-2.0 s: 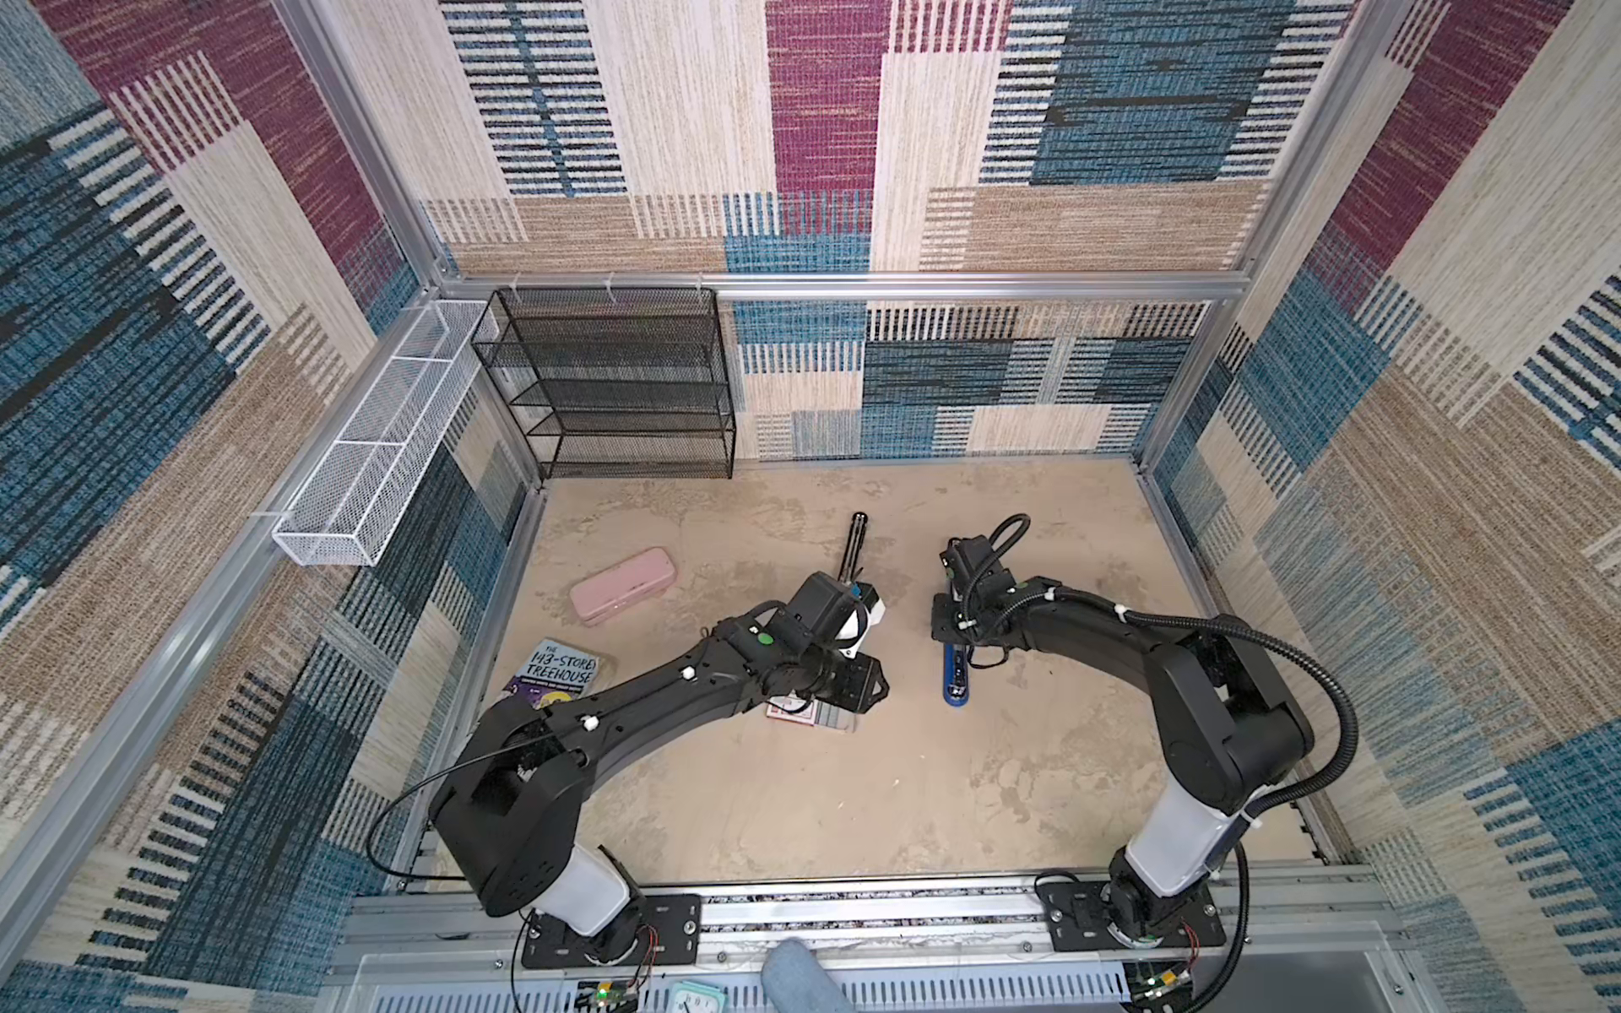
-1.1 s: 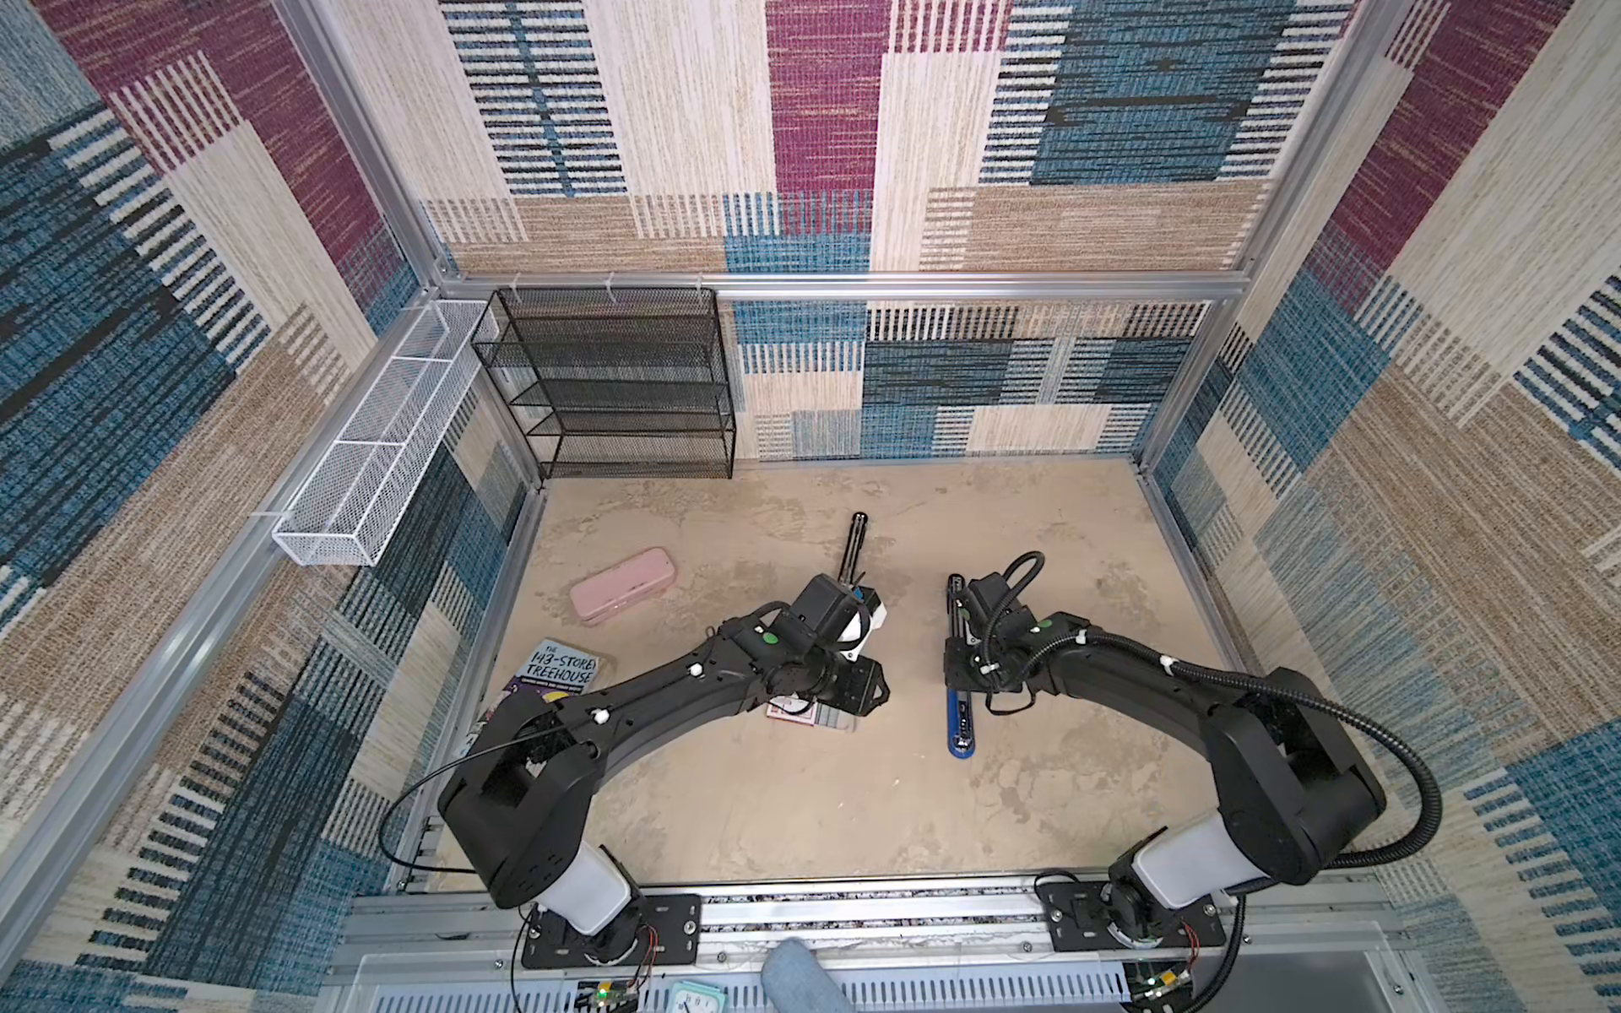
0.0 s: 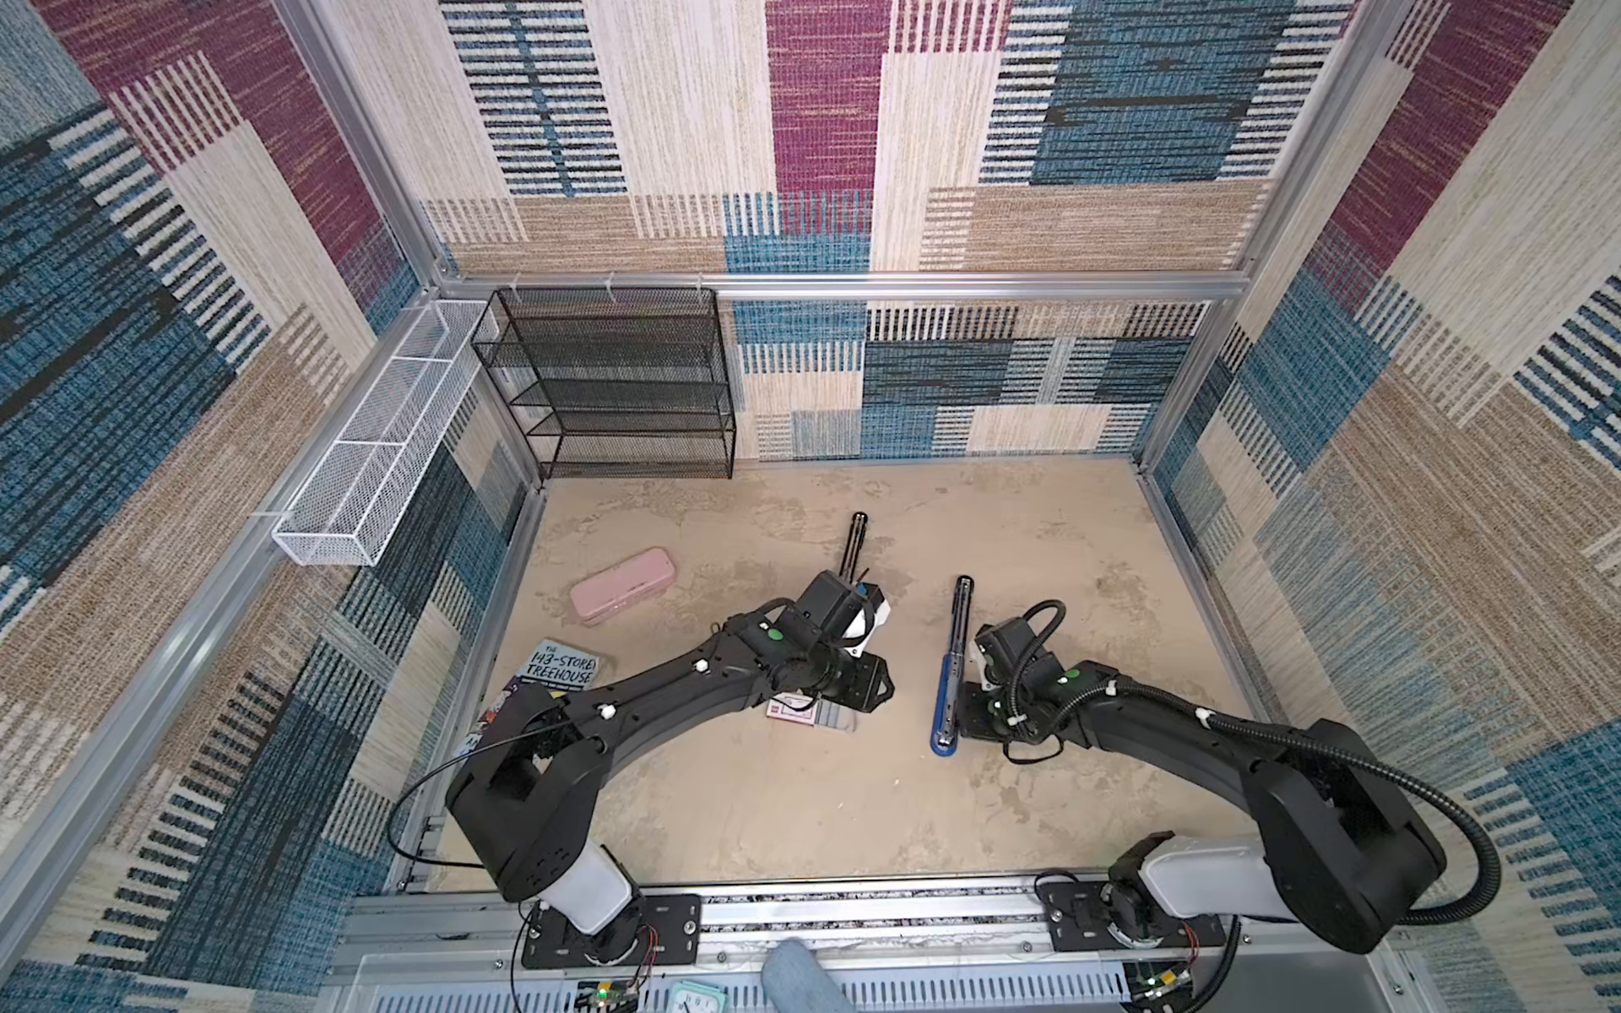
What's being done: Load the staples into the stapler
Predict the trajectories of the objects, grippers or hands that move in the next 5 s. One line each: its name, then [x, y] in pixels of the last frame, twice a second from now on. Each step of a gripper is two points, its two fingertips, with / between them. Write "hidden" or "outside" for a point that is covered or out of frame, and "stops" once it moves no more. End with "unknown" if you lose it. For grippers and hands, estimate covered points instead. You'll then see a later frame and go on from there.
robot's left gripper: [870, 686]/[892, 693] [851, 674]/[880, 682] [865, 658]/[895, 669] [908, 638]/[936, 653] [941, 624]/[969, 643] [956, 637]/[965, 644] [944, 640]/[955, 650] [948, 641]/[959, 651] [949, 642]/[966, 656] [886, 653]/[908, 671] [838, 702]/[863, 723]
robot's right gripper: [955, 721]/[963, 722] [906, 678]/[916, 680] [963, 630]/[985, 637] [1007, 629]/[1035, 648] [1013, 633]/[1039, 653] [1012, 627]/[1036, 649] [997, 610]/[1012, 635] [981, 600]/[986, 621] stops

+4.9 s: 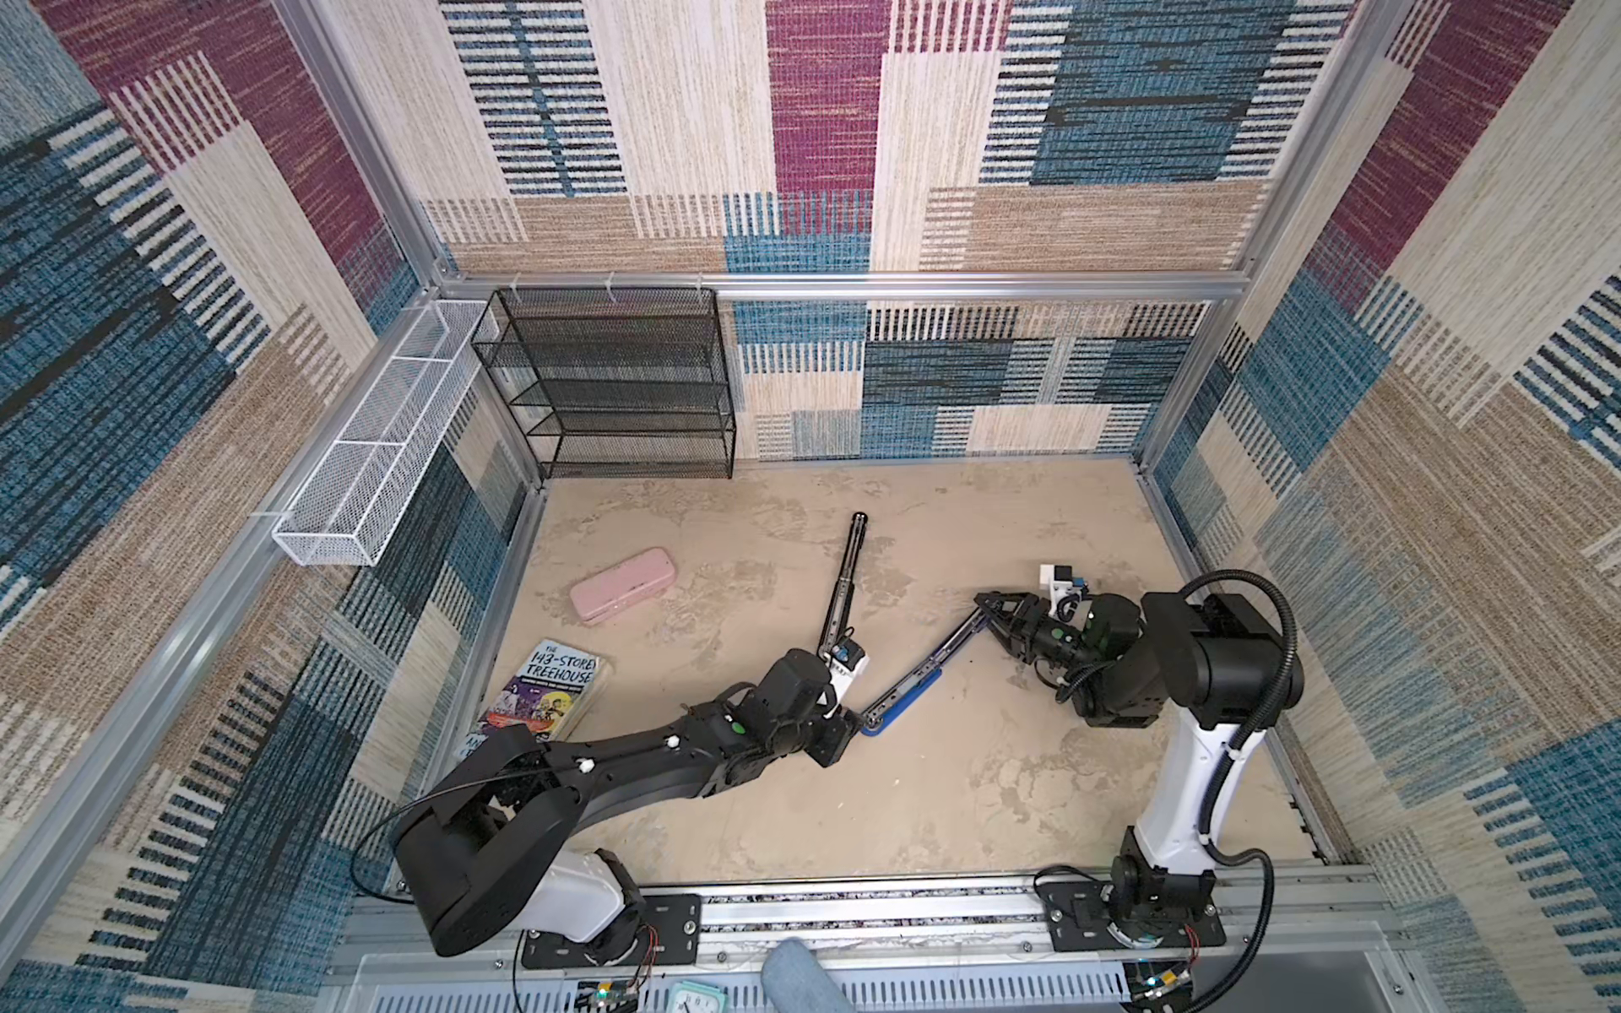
robot's left gripper: [835, 700]/[862, 722] [862, 712]/[883, 732] [868, 710]/[884, 725] [876, 708]/[883, 715] [879, 703]/[886, 710] [883, 695]/[890, 703] [885, 692]/[892, 699] [886, 688]/[893, 695] stops
robot's right gripper: [978, 597]/[980, 611] [977, 597]/[979, 611] [978, 596]/[979, 610] [980, 588]/[983, 600] [967, 579]/[974, 587] [949, 584]/[961, 589] [937, 588]/[953, 589] [927, 594]/[945, 594] [917, 599]/[937, 597] [906, 606]/[927, 602] [894, 617]/[918, 611]

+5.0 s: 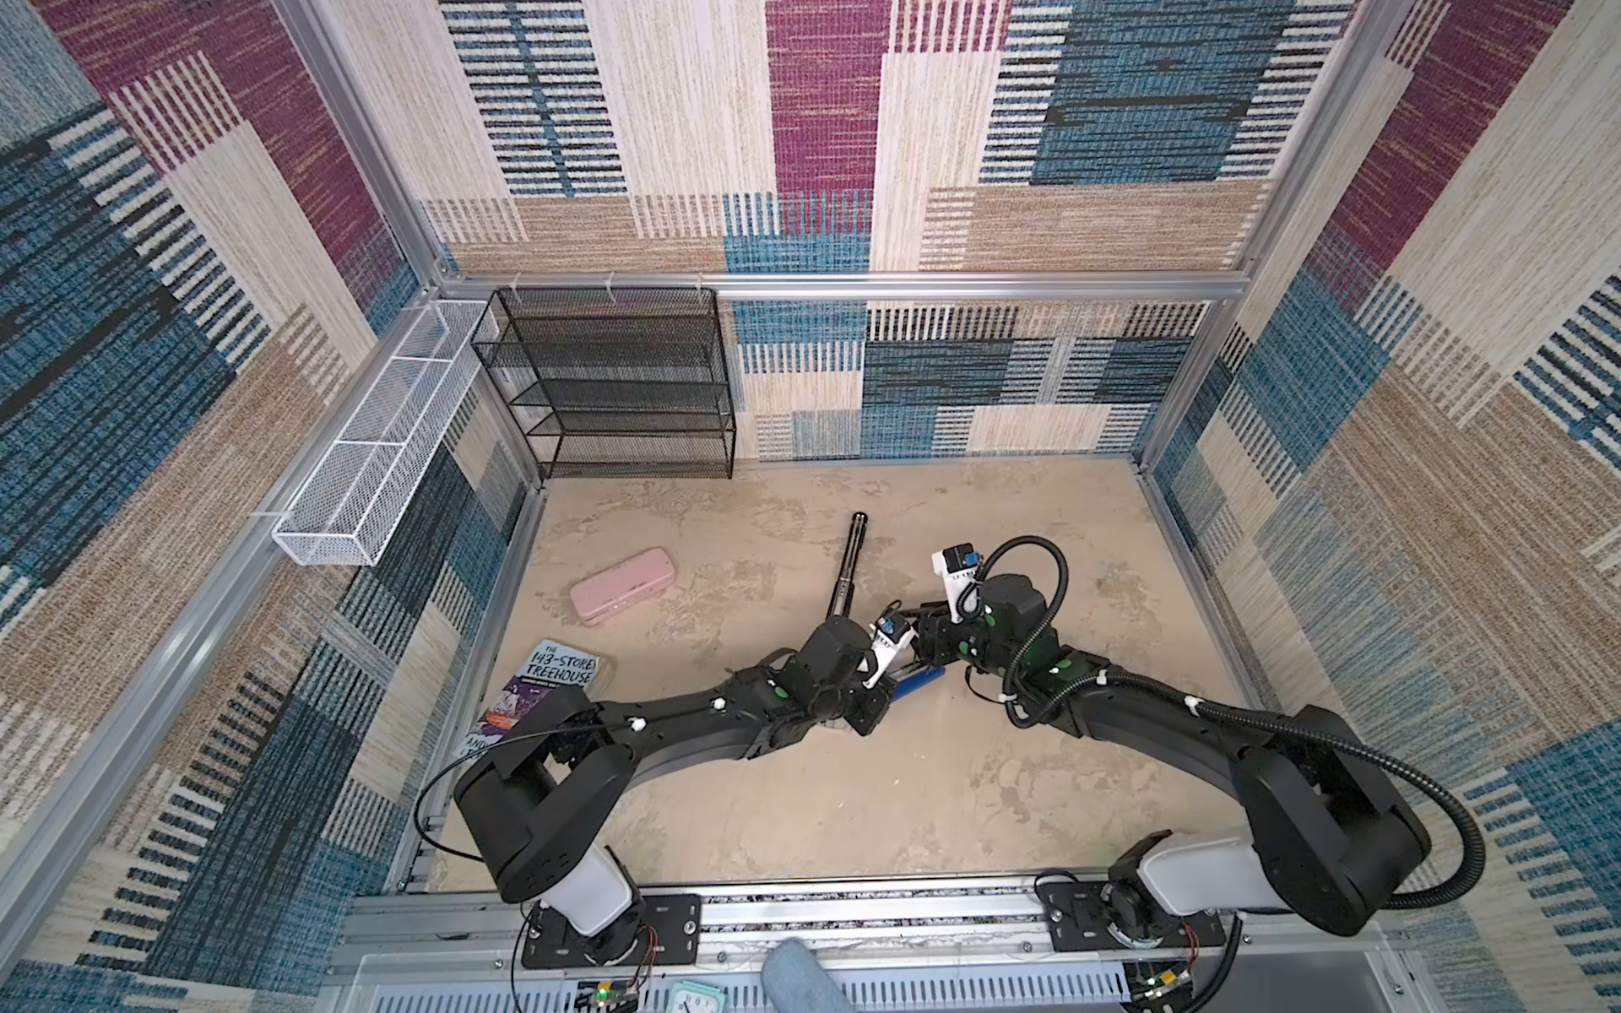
blue stapler: [907, 674] [904, 676] [902, 676] [900, 671] [899, 663] [909, 642] [921, 628] [927, 624] [928, 626] [935, 624] [949, 616]
robot's left gripper: [887, 678]/[895, 685] [888, 677]/[895, 684] [887, 671]/[895, 678] [891, 663]/[899, 669] [881, 659]/[890, 666] [883, 653]/[892, 659] [908, 641]/[917, 647] [887, 644]/[907, 656] [904, 619]/[927, 633] [913, 632]/[927, 641] [929, 621]/[943, 629]
robot's right gripper: [894, 617]/[918, 611] [887, 621]/[915, 615] [884, 626]/[913, 620] [877, 630]/[908, 623] [880, 624]/[917, 617] [932, 628]/[971, 627] [959, 633]/[999, 639] [964, 632]/[1005, 640] stops

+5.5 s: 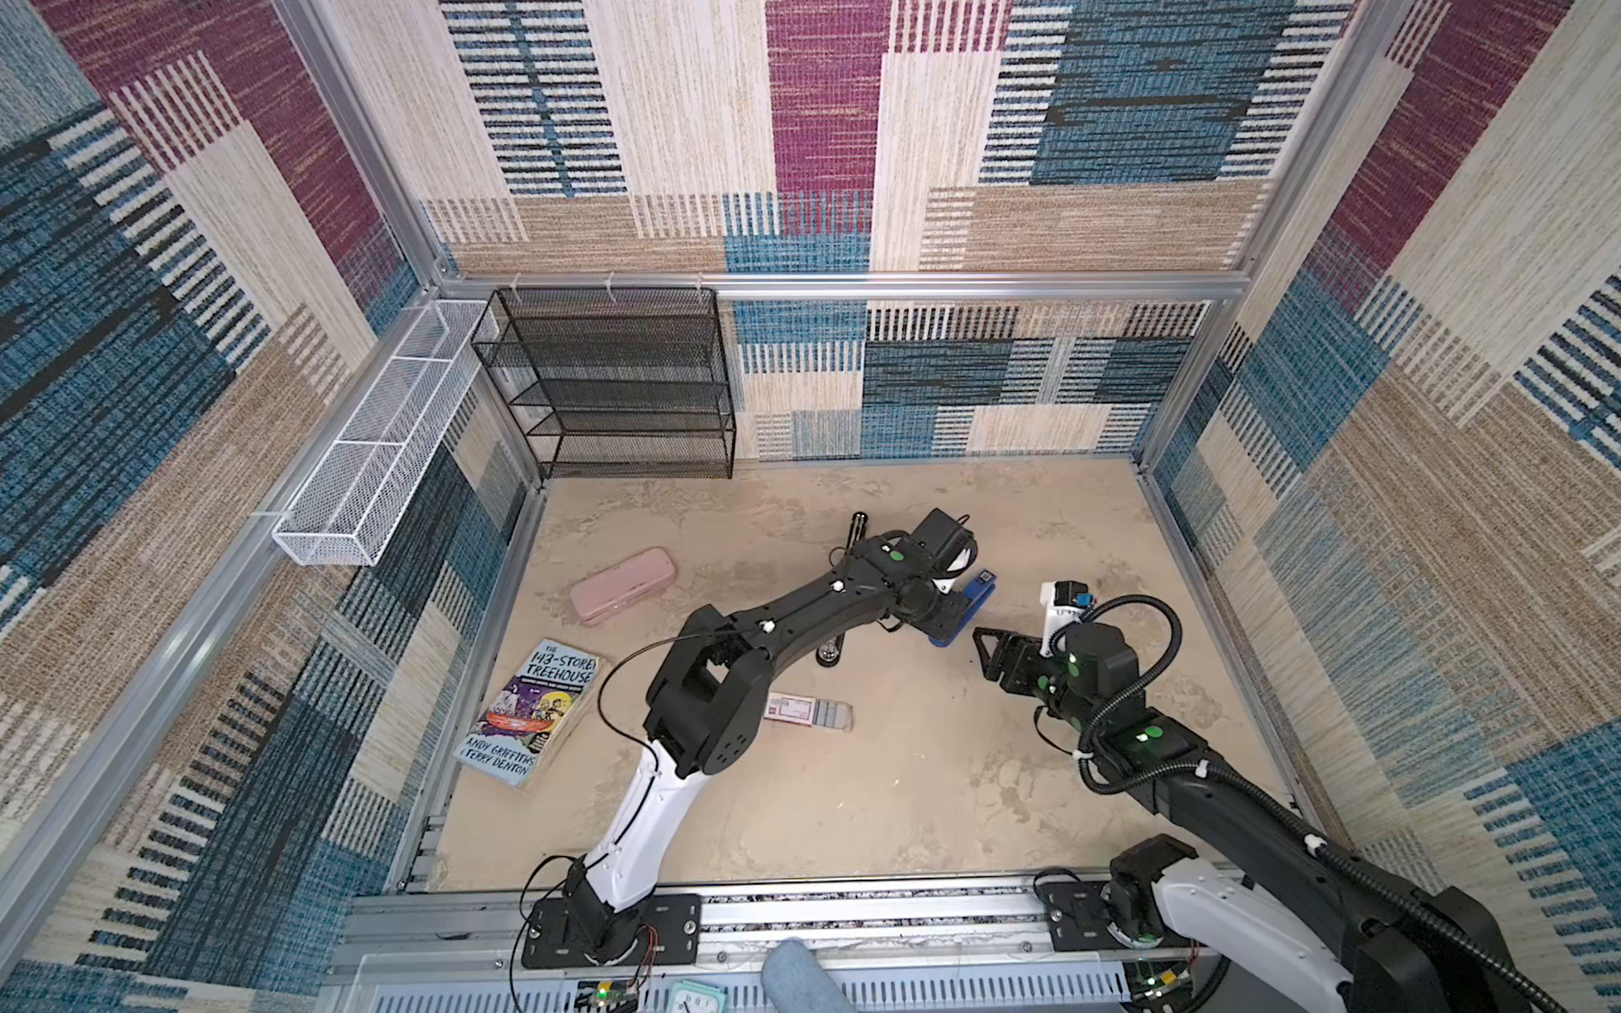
robot's left gripper: [930, 611]/[951, 622] [846, 639]/[865, 647] [828, 703]/[837, 705] [832, 712]/[843, 715] [832, 720]/[839, 722] [837, 719]/[838, 719] [847, 659]/[847, 659] [883, 642]/[883, 642] [898, 630]/[898, 631] stops
robot's right gripper: [977, 632]/[1016, 640] [939, 629]/[965, 629] [913, 655]/[934, 649] [916, 660]/[938, 655] [918, 660]/[940, 655] [921, 658]/[943, 653] [935, 604]/[952, 602] [923, 605]/[922, 596] [910, 625]/[904, 614] stops

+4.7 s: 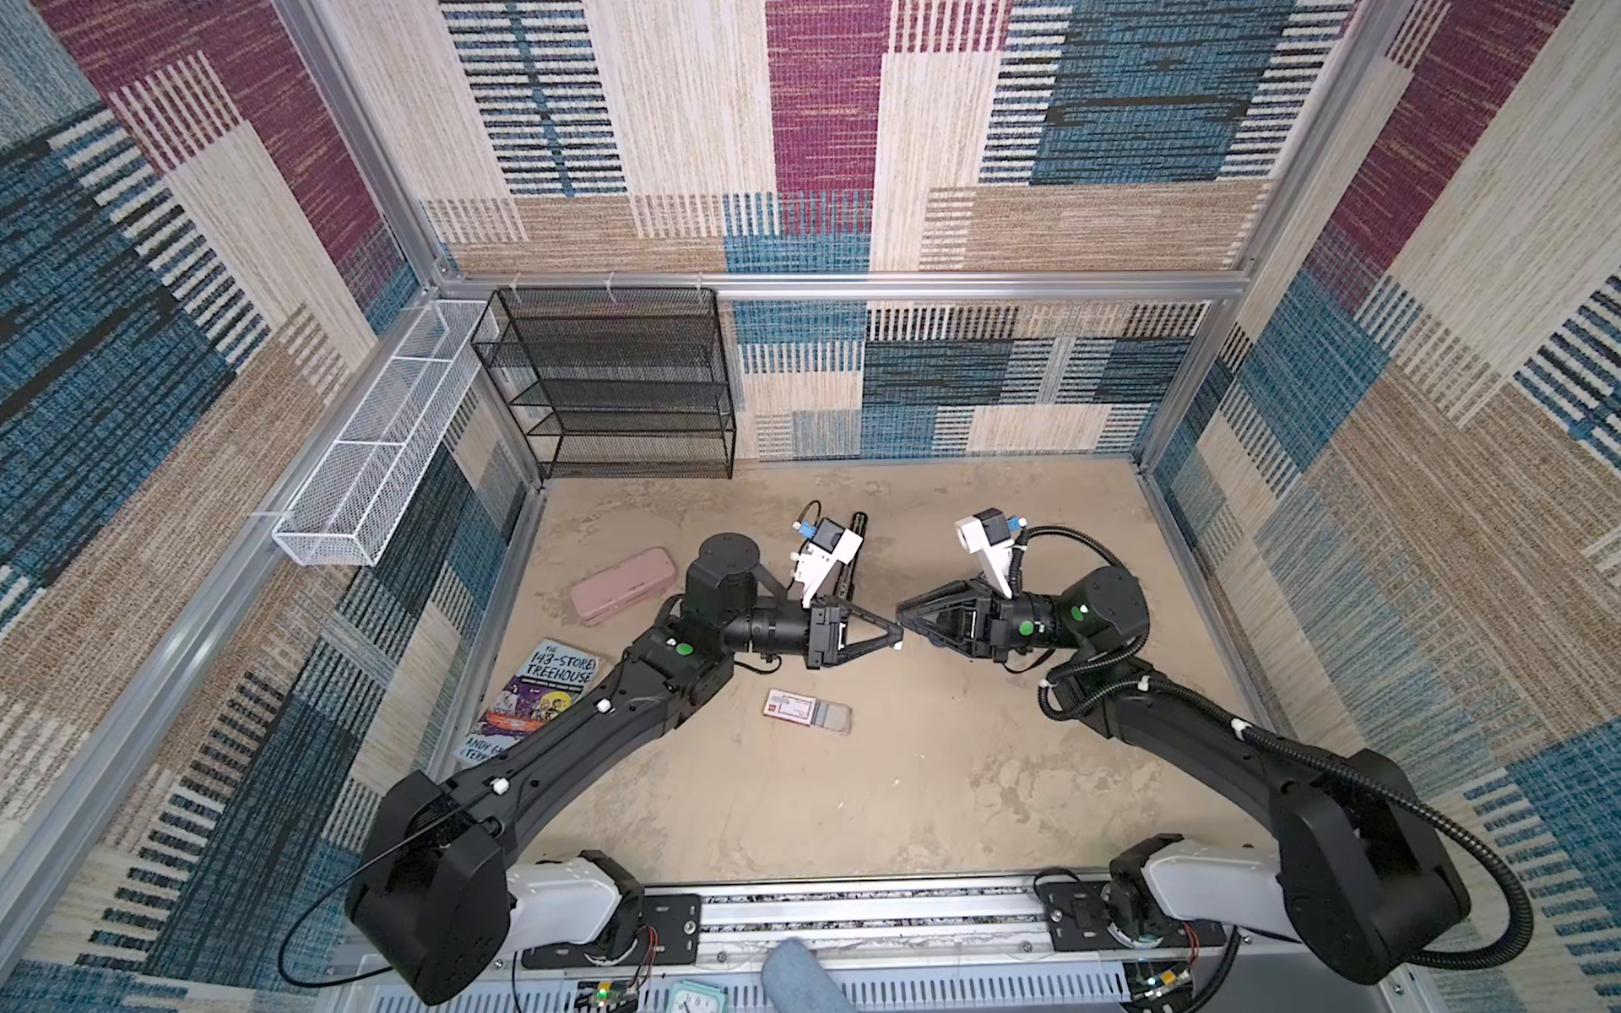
robot's left gripper: [900, 633]/[900, 633] [900, 632]/[900, 632] [900, 631]/[900, 631] [900, 631]/[901, 631] [903, 629]/[903, 630] [902, 634]/[902, 634] [906, 660]/[907, 660] [871, 725]/[872, 725] [873, 730]/[884, 735] [859, 734]/[870, 740] [851, 735]/[863, 741]
robot's right gripper: [903, 618]/[898, 611] [903, 616]/[899, 611] [903, 614]/[898, 606] [903, 614]/[898, 607] [901, 615]/[898, 609] [922, 603]/[921, 599] [931, 640]/[935, 639] [952, 692]/[961, 694] stops

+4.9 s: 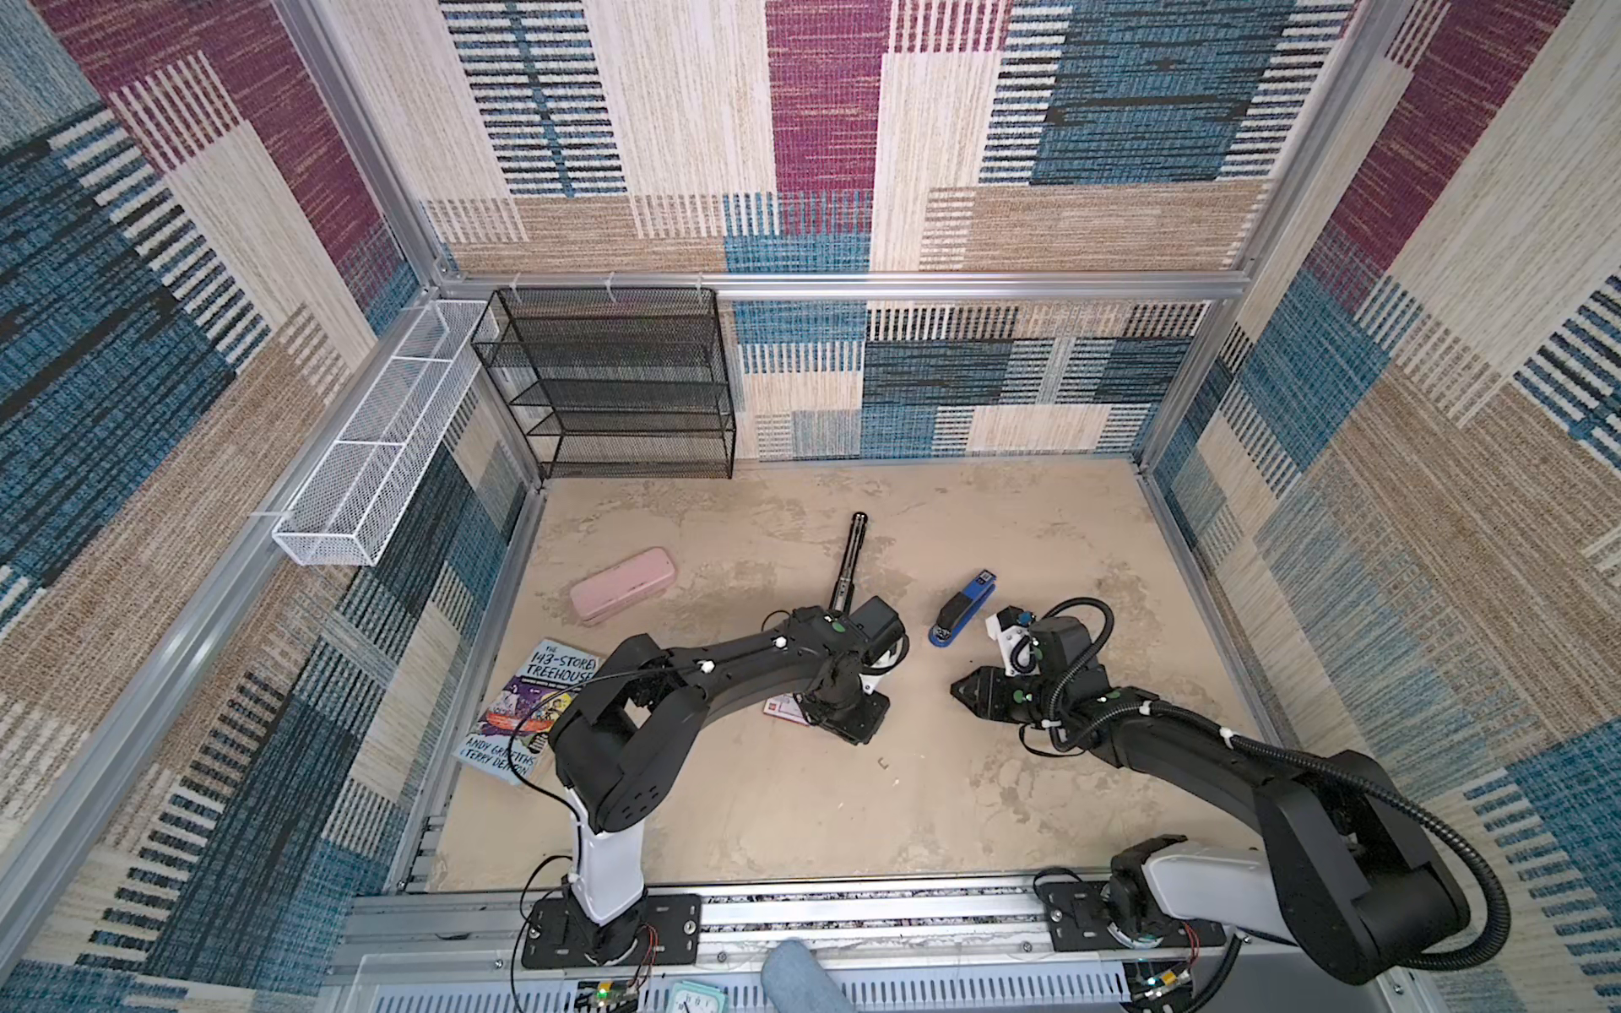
silver staple strip: hidden hidden hidden hidden hidden hidden hidden hidden hidden [899, 653] [919, 628]
robot's left gripper: [852, 732]/[863, 739] [852, 739]/[863, 745] [863, 724]/[874, 730] [852, 736]/[865, 743] [858, 743]/[868, 748] [857, 742]/[867, 747] [867, 731]/[879, 736] [867, 738]/[871, 740] [870, 715]/[871, 716] [894, 655]/[894, 655] [918, 633]/[918, 633]
robot's right gripper: [951, 690]/[964, 692] [951, 691]/[963, 693] [950, 691]/[963, 693] [950, 695]/[962, 697] [950, 694]/[962, 696] [948, 690]/[960, 692] [949, 688]/[960, 690] [950, 691]/[962, 693] [943, 670]/[954, 672] [940, 615]/[942, 614] [935, 611]/[926, 603]

